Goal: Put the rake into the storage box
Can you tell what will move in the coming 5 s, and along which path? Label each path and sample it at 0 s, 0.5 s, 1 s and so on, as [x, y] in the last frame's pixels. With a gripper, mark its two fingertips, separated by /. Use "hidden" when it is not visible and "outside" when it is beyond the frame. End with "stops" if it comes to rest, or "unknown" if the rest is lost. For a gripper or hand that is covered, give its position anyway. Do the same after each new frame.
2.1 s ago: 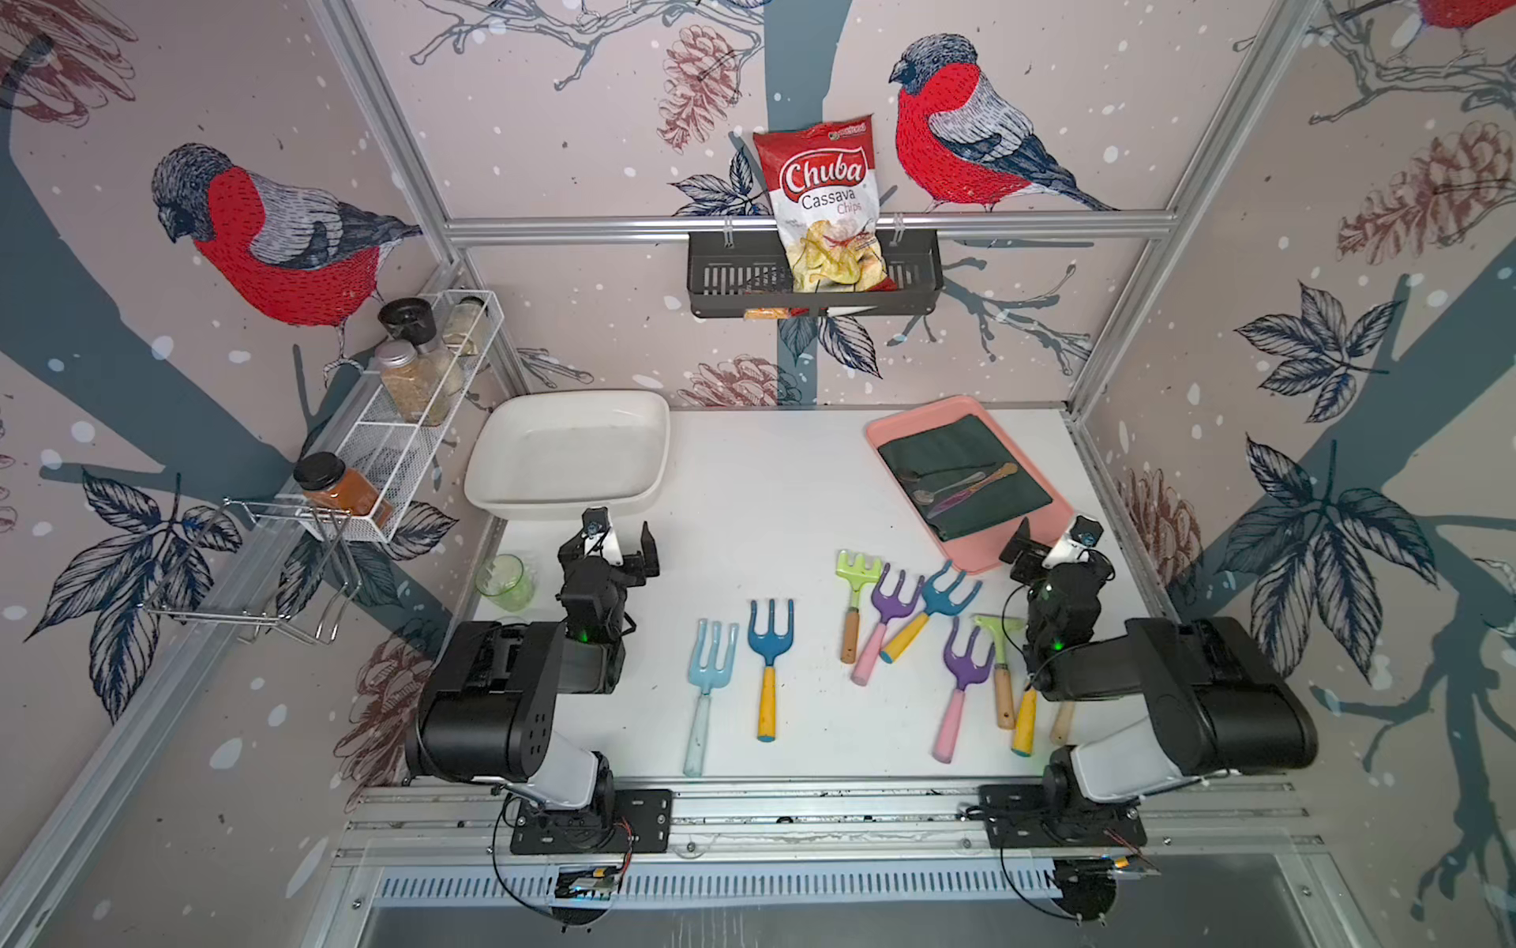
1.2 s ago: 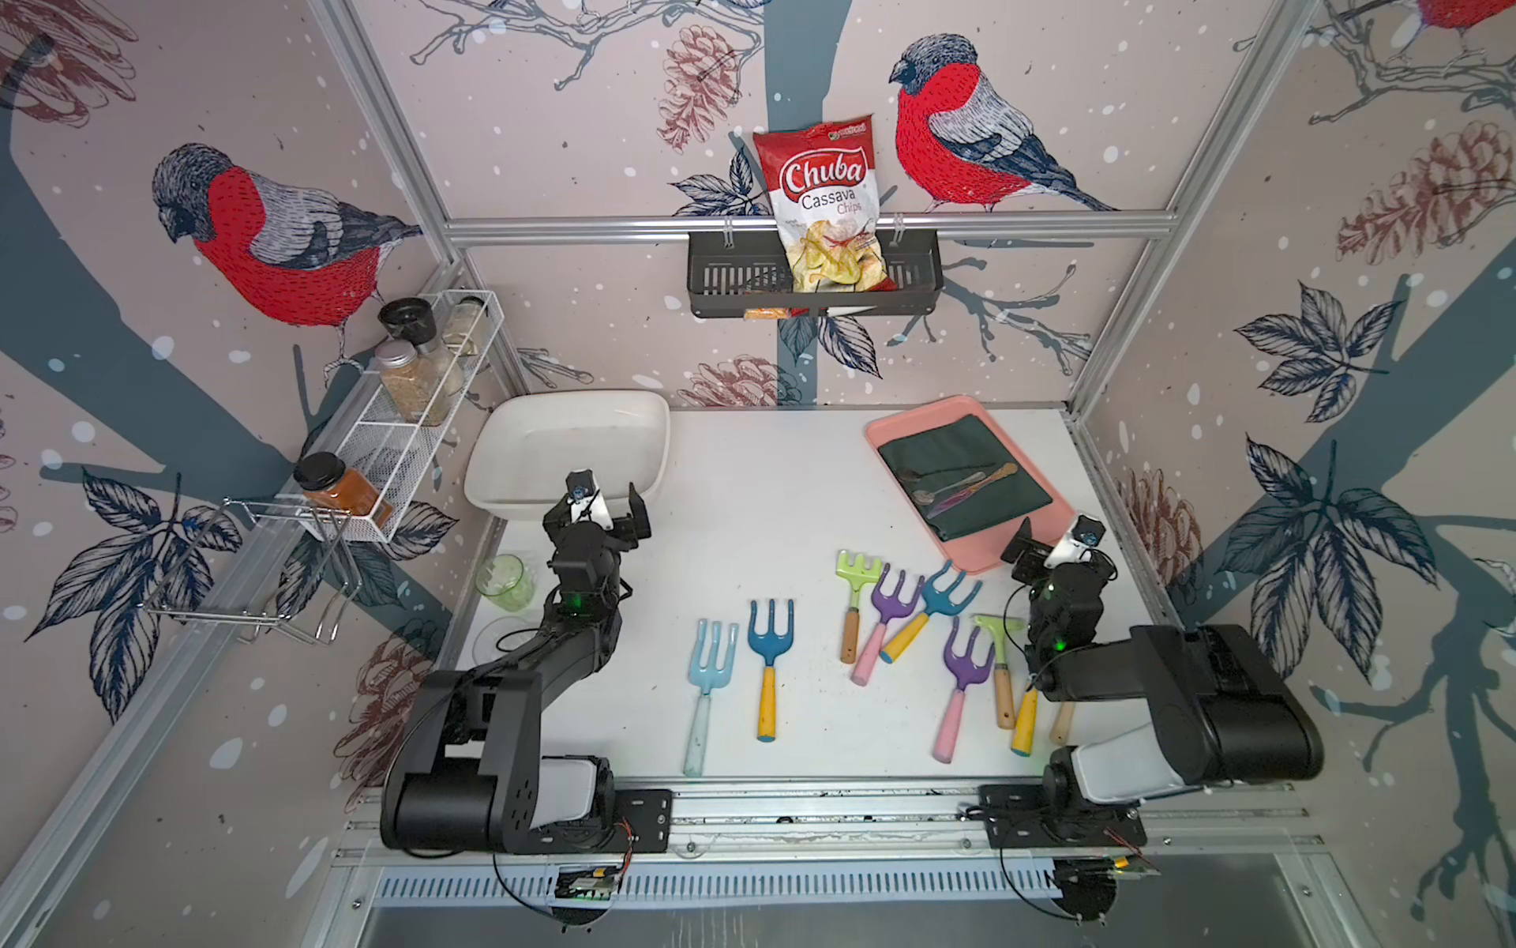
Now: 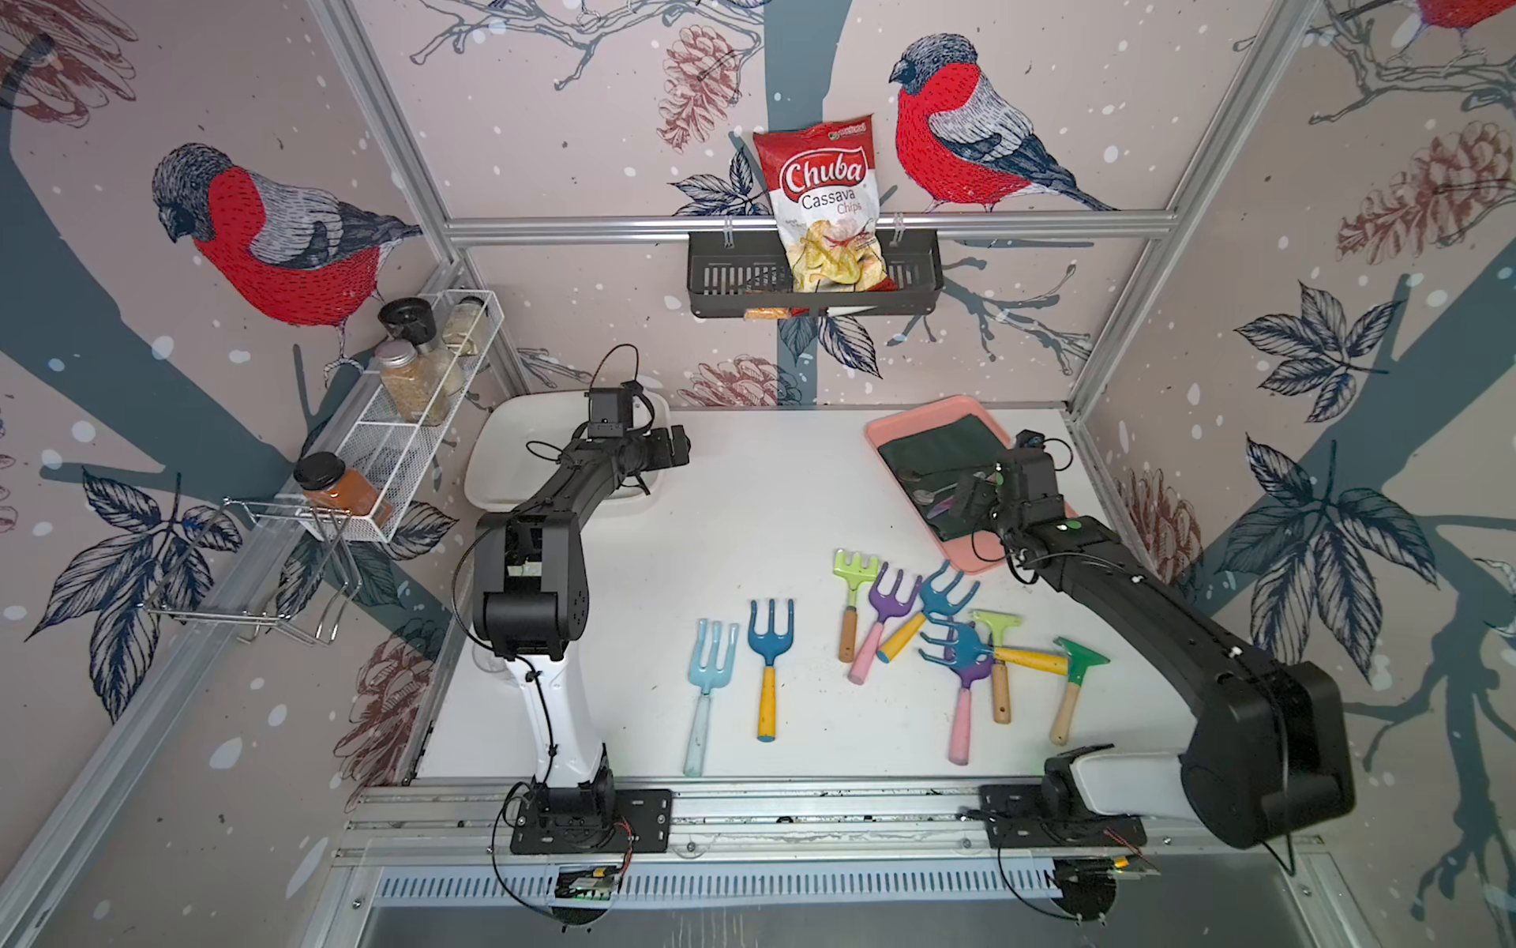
white storage box: [568, 453] [568, 453] [583, 455] [630, 466] [687, 481] stops
robot's left gripper: [643, 452]/[689, 444] [651, 458]/[695, 450] [678, 466]/[722, 461] [740, 492]/[785, 490] [788, 525]/[833, 524] [792, 503]/[838, 506] [775, 494]/[821, 496] stops
robot's right gripper: [962, 489]/[1020, 505] [960, 509]/[1016, 529] [954, 523]/[1010, 544] [952, 536]/[1007, 557] [983, 557]/[1041, 590] [1006, 599]/[1042, 662] [1030, 637]/[1047, 690] [1030, 632]/[1045, 678] stops

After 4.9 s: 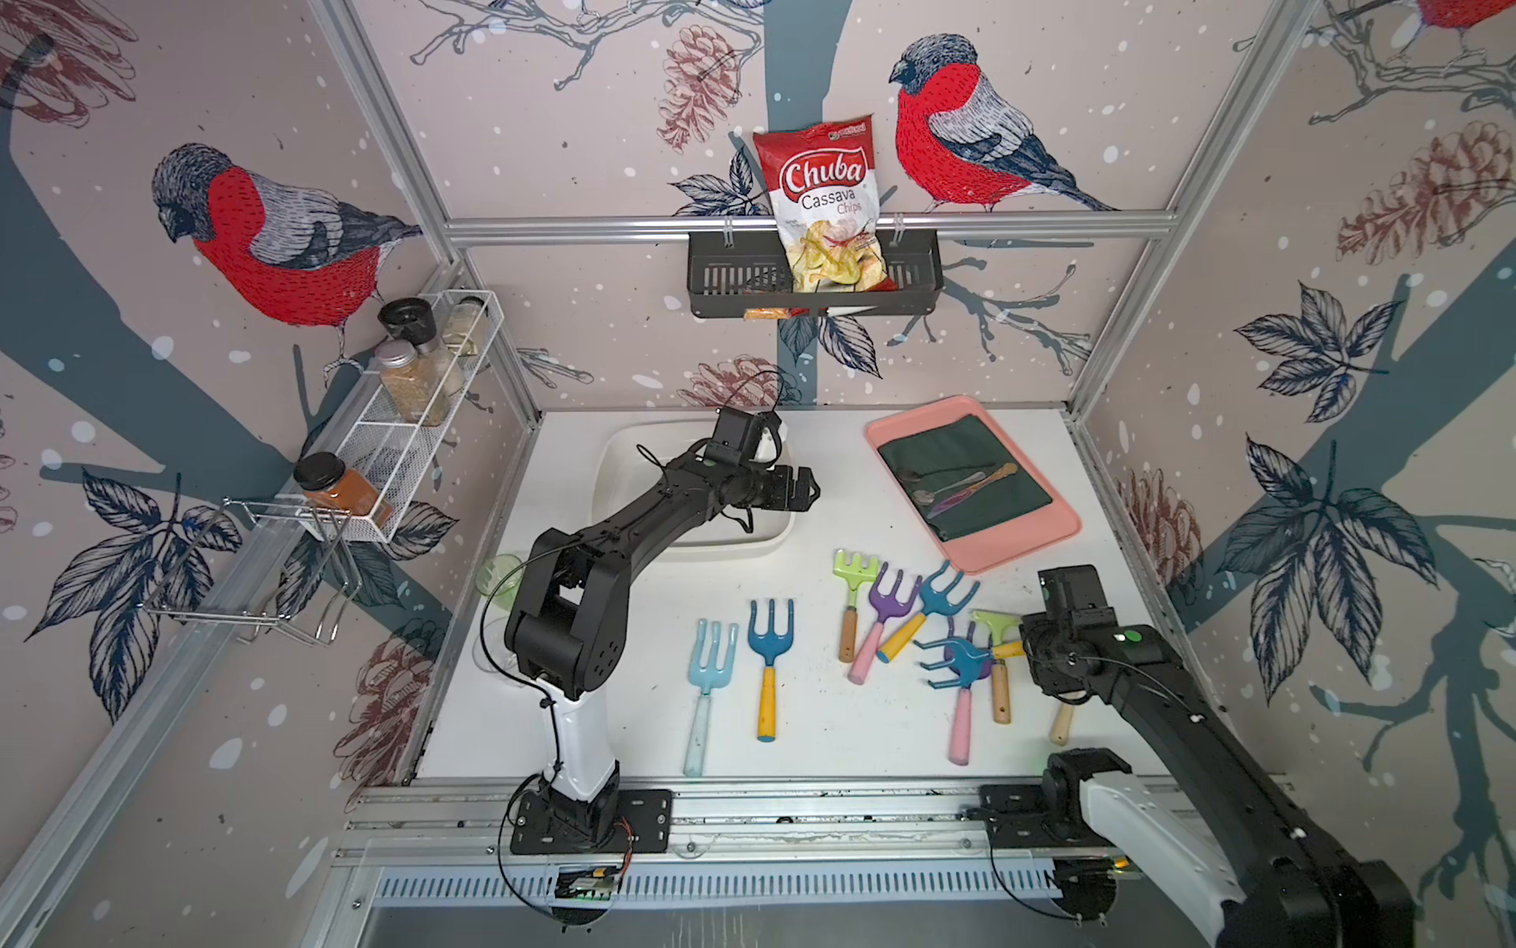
blue rake with yellow handle: [993, 652] [983, 656] [982, 656] [979, 647] [971, 602] [919, 521] [907, 498] [898, 487] [891, 479] stops
robot's left gripper: [772, 491]/[818, 492] [772, 491]/[818, 493] [772, 491]/[818, 493] [771, 487]/[818, 488] [774, 459]/[822, 455] [797, 483]/[843, 477] [821, 481]/[866, 472] [816, 486]/[858, 476] [822, 488]/[854, 480] [834, 480]/[848, 476] [841, 470]/[843, 469]
robot's right gripper: [1031, 637]/[1039, 662] [1024, 631]/[1036, 669] [1024, 637]/[1030, 653] [1026, 630]/[1031, 648] [1015, 594]/[1014, 612] [972, 526]/[967, 542] [951, 500]/[946, 516] [938, 489]/[932, 504] [927, 480]/[921, 495] [919, 471]/[912, 486] [914, 470]/[907, 485]

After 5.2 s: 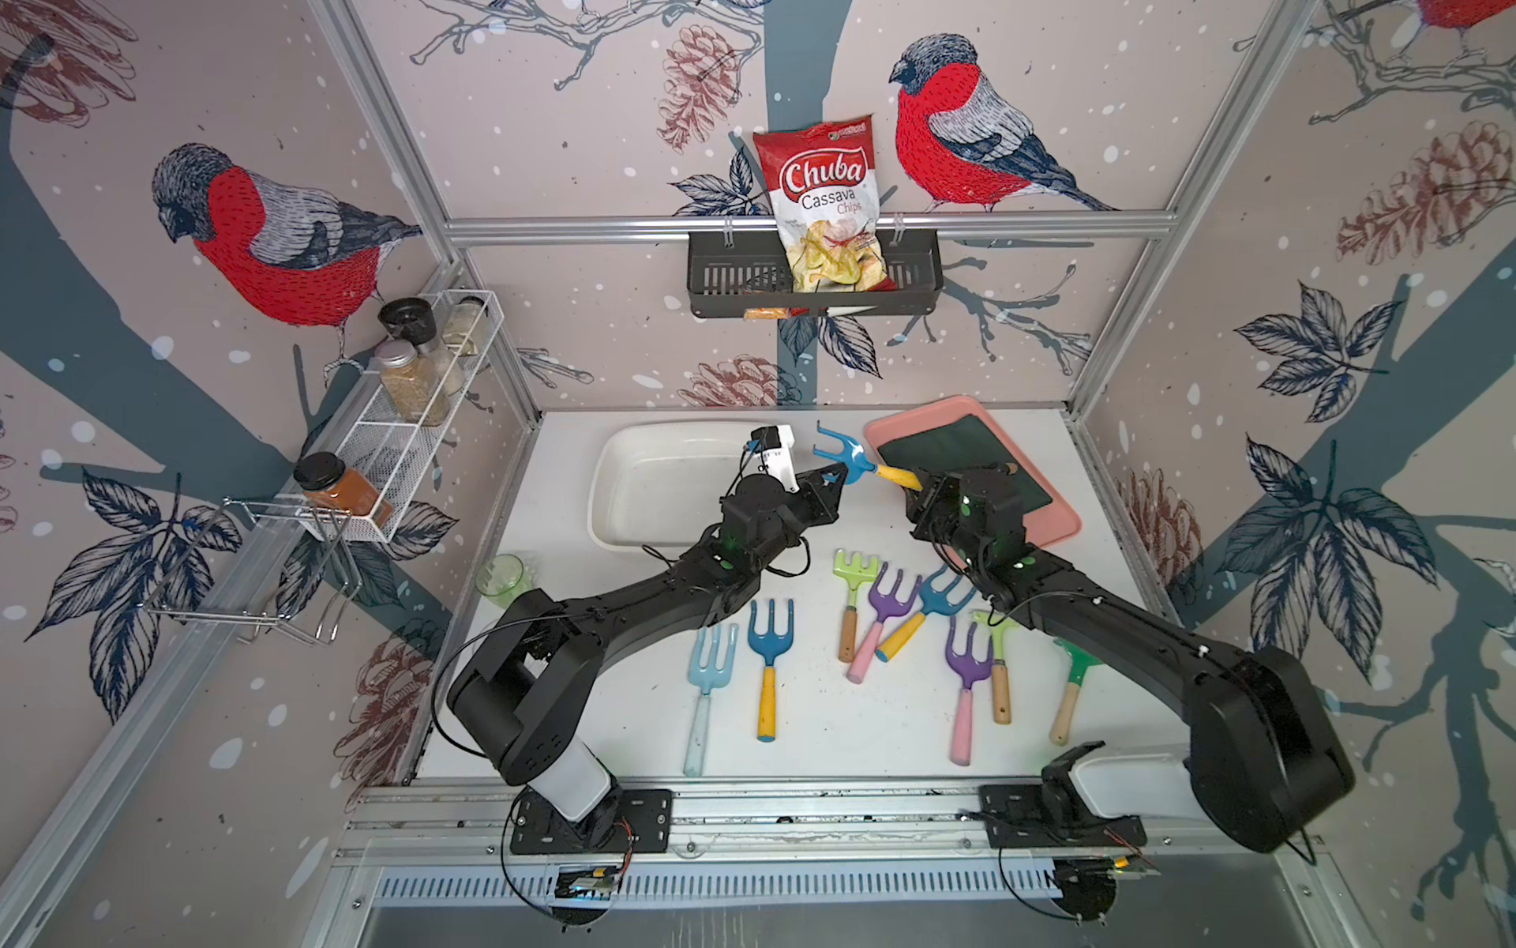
white storage box: [694, 486] [694, 486] [694, 486] [694, 486] [694, 486] [694, 486] [697, 486] [713, 488] [733, 492] [745, 495] [749, 498]
blue rake with yellow handle: [884, 469] [841, 431] [833, 452] [826, 472] [825, 475] [851, 482] [912, 484] [921, 486] [911, 479] [901, 476] [875, 474]
robot's left gripper: [841, 468]/[845, 467] [805, 425]/[809, 424] [787, 433]/[790, 432] [794, 454]/[797, 453] [794, 457]/[797, 456] [779, 459]/[806, 450] [769, 491]/[798, 481] [808, 510]/[837, 501] [841, 517]/[869, 509] [843, 531]/[870, 523] [837, 518]/[865, 509]
robot's right gripper: [915, 469]/[907, 484] [944, 463]/[925, 516] [869, 453]/[905, 473] [827, 495]/[867, 485] [828, 514]/[843, 509] [851, 523]/[864, 521] [911, 524]/[925, 524] [912, 525]/[925, 526] [901, 516]/[914, 517] [891, 512]/[904, 513] [880, 509]/[893, 510]

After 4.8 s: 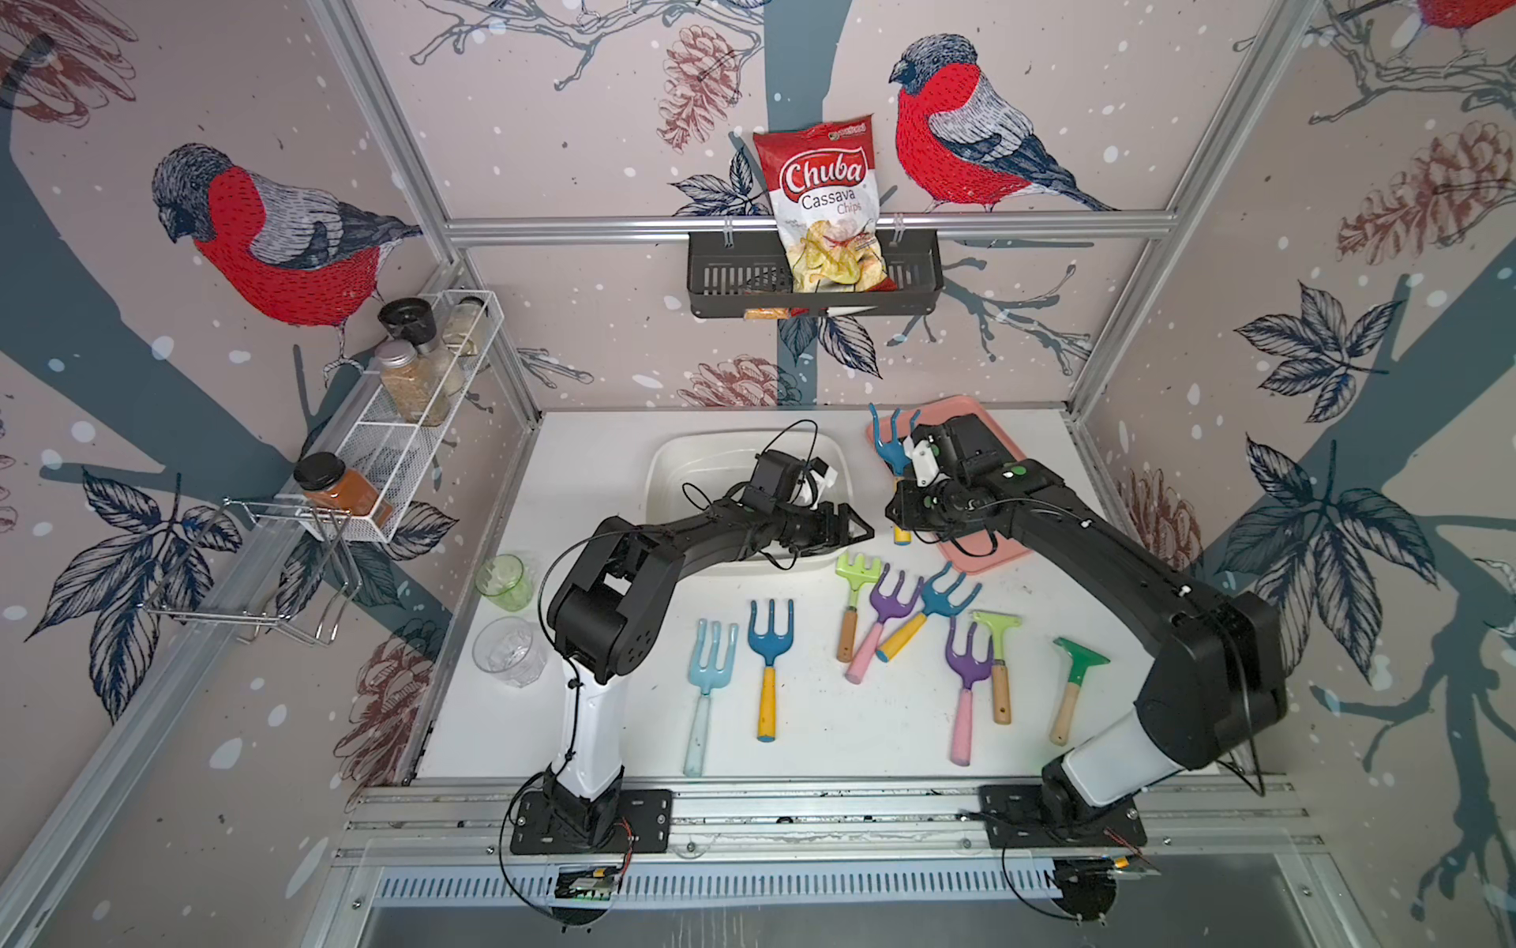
blue rake with yellow handle: [895, 476] [844, 470] [801, 467] [800, 492] [800, 504] stops
robot's left gripper: [846, 541]/[873, 533] [781, 458]/[811, 447] [695, 498]/[729, 483] [684, 524]/[719, 510] [681, 544]/[717, 529] [678, 562]/[715, 548] [680, 624]/[723, 616] [688, 684]/[732, 674] [685, 725]/[723, 715] [700, 723]/[714, 718] [719, 713]/[724, 711]
robot's right gripper: [886, 512]/[899, 513] [841, 502]/[854, 502] [793, 498]/[806, 498] [799, 533]/[811, 534] [797, 541]/[810, 542] [792, 540]/[814, 540] [807, 459]/[832, 462] [835, 474]/[860, 478] [847, 488]/[872, 492] [847, 492]/[870, 495] [849, 507]/[872, 510]

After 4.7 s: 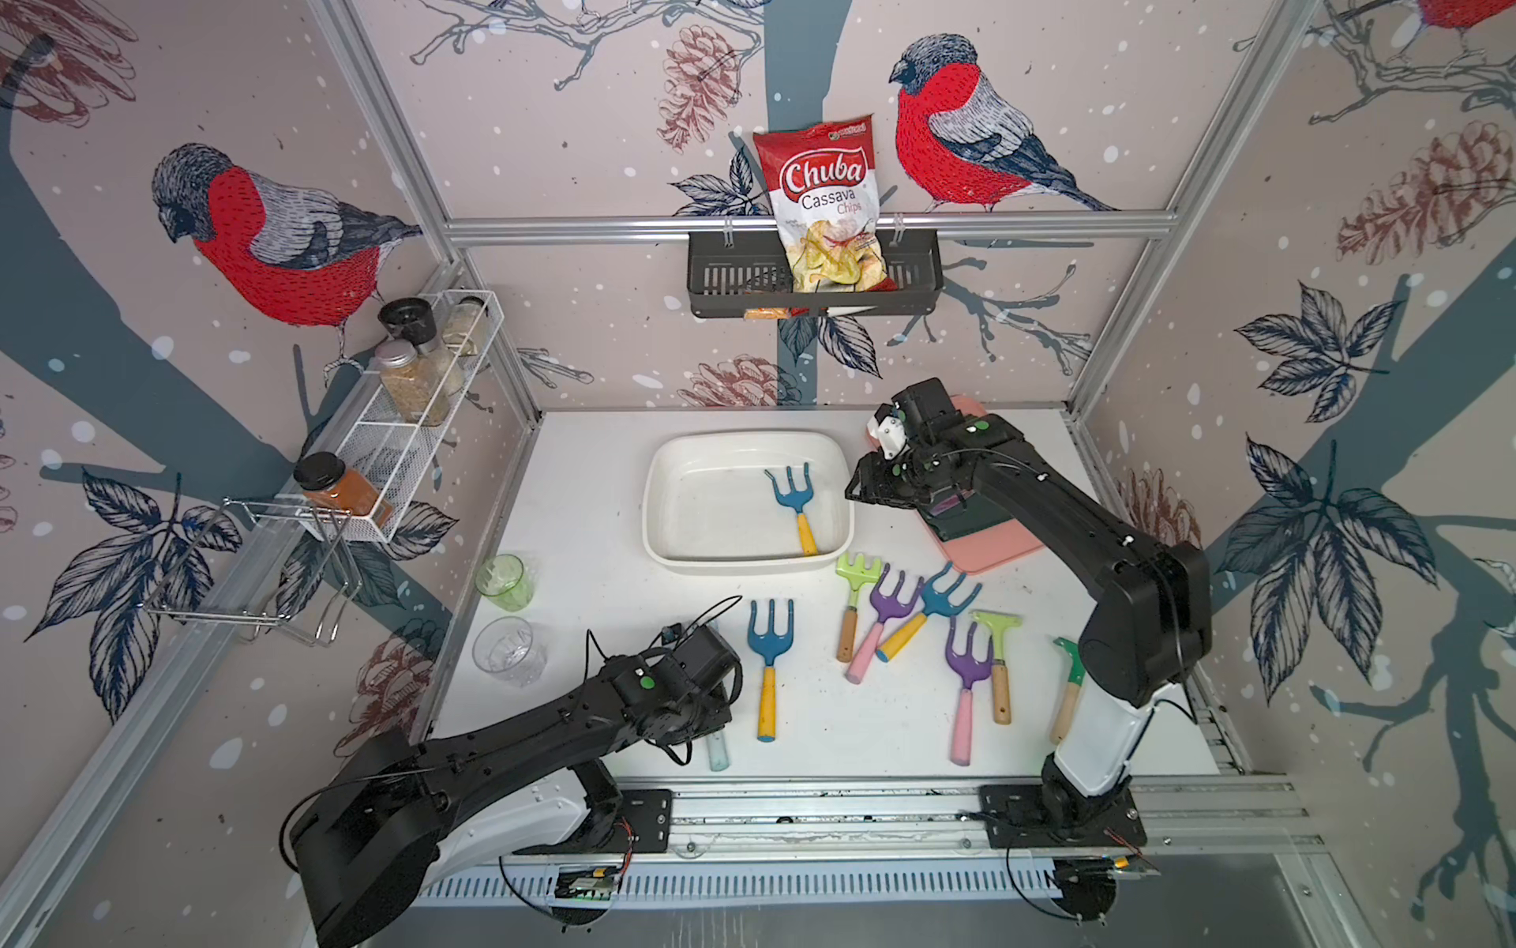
light blue garden fork: [706, 697] [716, 660] [734, 607] [766, 539] [779, 531] [777, 509] [768, 490] [760, 500] stops
robot's left gripper: [704, 720]/[718, 715] [704, 718]/[714, 715] [730, 621]/[741, 617] [771, 564]/[781, 561] [778, 560]/[788, 557] [724, 542]/[761, 528] [708, 584]/[744, 569] [711, 602]/[746, 589] [711, 613]/[746, 599] [711, 628]/[745, 615] [713, 632]/[747, 618]
robot's right gripper: [846, 495]/[869, 498] [846, 512]/[869, 515] [811, 511]/[833, 516] [783, 491]/[800, 497] [781, 491]/[782, 491] [784, 463]/[785, 464] [767, 445]/[768, 446] [764, 472]/[766, 473] [761, 485]/[762, 486] [758, 485]/[769, 491] [762, 468]/[779, 478]

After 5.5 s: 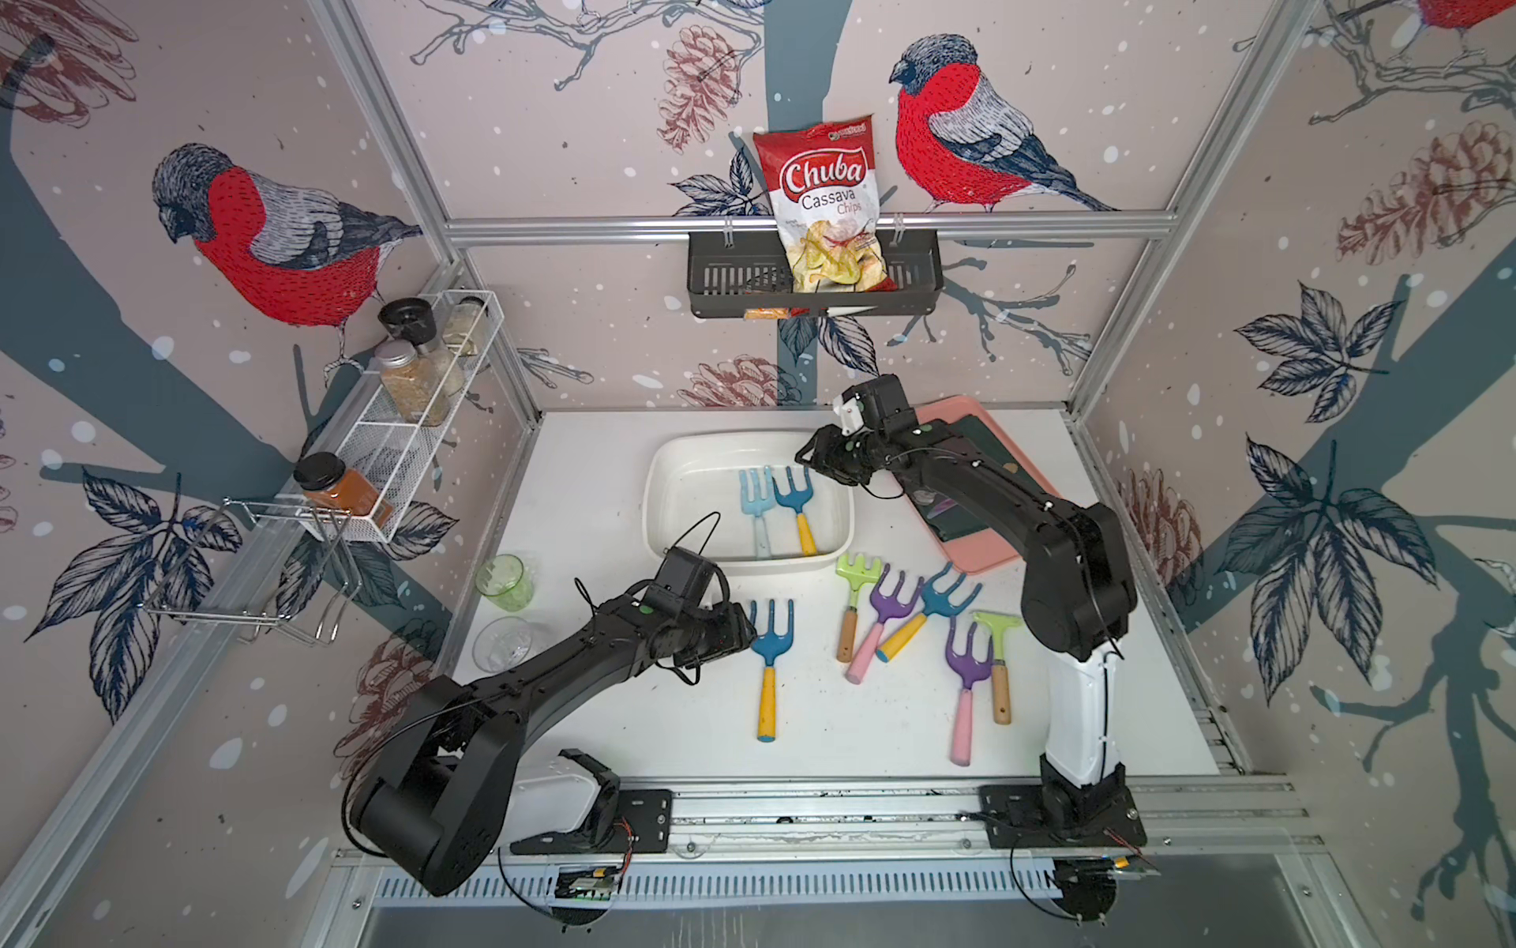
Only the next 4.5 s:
blue rake with yellow handle: [770, 668] [770, 668] [770, 668] [777, 602] [784, 536] [776, 524] [765, 519] [749, 503] [735, 492] [732, 506]
robot's left gripper: [724, 647]/[755, 635] [744, 667]/[777, 663] [762, 690]/[777, 691] [789, 649]/[800, 649] [777, 556]/[788, 555] [771, 543]/[782, 542] [756, 543]/[768, 541] [696, 531]/[730, 521] [655, 574]/[689, 559] [657, 587]/[691, 574]
robot's right gripper: [795, 457]/[814, 466] [830, 476]/[849, 486] [853, 486]/[871, 497] [852, 491]/[870, 502] [821, 470]/[839, 480] [784, 488]/[800, 497] [768, 487]/[770, 488] [754, 466]/[756, 467] [737, 466]/[738, 467] [737, 484]/[739, 485]

